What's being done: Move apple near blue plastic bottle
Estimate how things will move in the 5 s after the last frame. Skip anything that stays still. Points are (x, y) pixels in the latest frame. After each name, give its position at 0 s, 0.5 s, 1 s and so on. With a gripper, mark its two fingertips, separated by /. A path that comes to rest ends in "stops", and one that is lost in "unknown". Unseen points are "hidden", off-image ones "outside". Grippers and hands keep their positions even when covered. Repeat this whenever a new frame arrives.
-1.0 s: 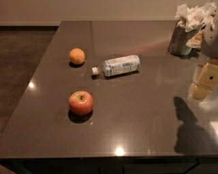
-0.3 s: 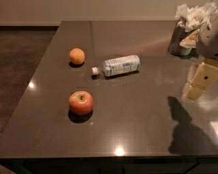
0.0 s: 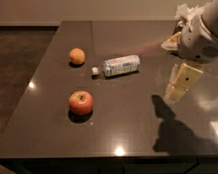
red apple: (81, 103) (81, 103) (81, 103) (81, 103) (81, 103) (82, 103) (95, 91) (113, 78) (127, 71) (134, 76) (135, 78)
robot gripper: (168, 103)/(162, 46) (136, 111)/(132, 56) (110, 122)/(109, 67) (91, 128)/(91, 74) (75, 128)/(77, 78) (75, 118)/(77, 91) (88, 104)/(91, 79) (105, 89)/(110, 66) (118, 81)/(123, 62) (123, 83)/(130, 65) (123, 84)/(131, 67)

